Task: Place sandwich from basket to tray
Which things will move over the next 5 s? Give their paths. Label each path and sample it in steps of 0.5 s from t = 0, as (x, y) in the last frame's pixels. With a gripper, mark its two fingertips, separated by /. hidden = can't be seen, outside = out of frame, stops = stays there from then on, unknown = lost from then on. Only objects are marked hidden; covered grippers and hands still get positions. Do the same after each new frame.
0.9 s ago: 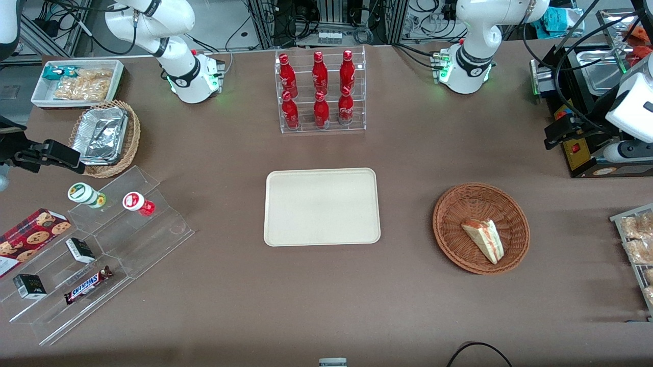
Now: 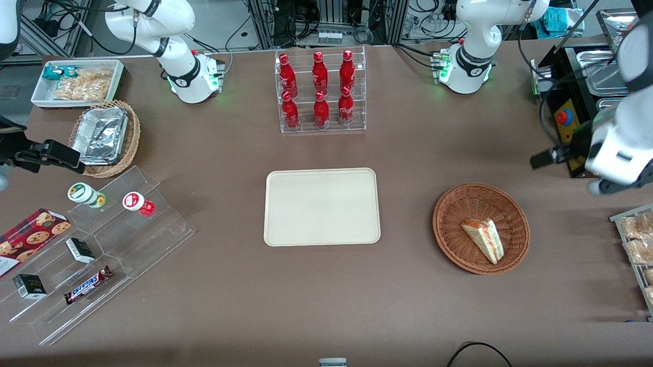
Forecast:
triangular sandwich: (484, 239) (484, 239) (484, 239) (484, 239) (480, 238) (412, 217) (383, 211) (354, 206) (326, 201) stops
gripper: (534, 165)/(570, 153) (498, 217)/(525, 199) (483, 237)/(507, 219) (475, 240)/(496, 224) (476, 237)/(483, 232) (412, 220)/(419, 216) (340, 197)/(348, 195) (326, 190)/(333, 190) (314, 192)/(333, 191) (347, 195)/(379, 192) (429, 168)/(465, 161)

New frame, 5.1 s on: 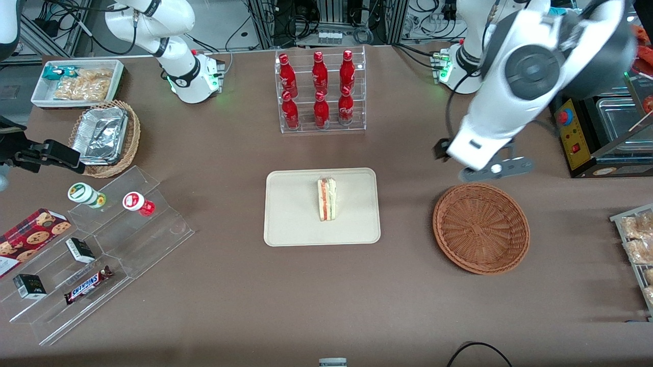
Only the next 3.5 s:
gripper: (445, 158)/(483, 152) (497, 154)/(536, 148) (518, 152)/(559, 148) (523, 152)/(564, 148) (526, 153)/(567, 148) (531, 154)/(573, 148) (526, 153)/(566, 148) (534, 159)/(574, 154)

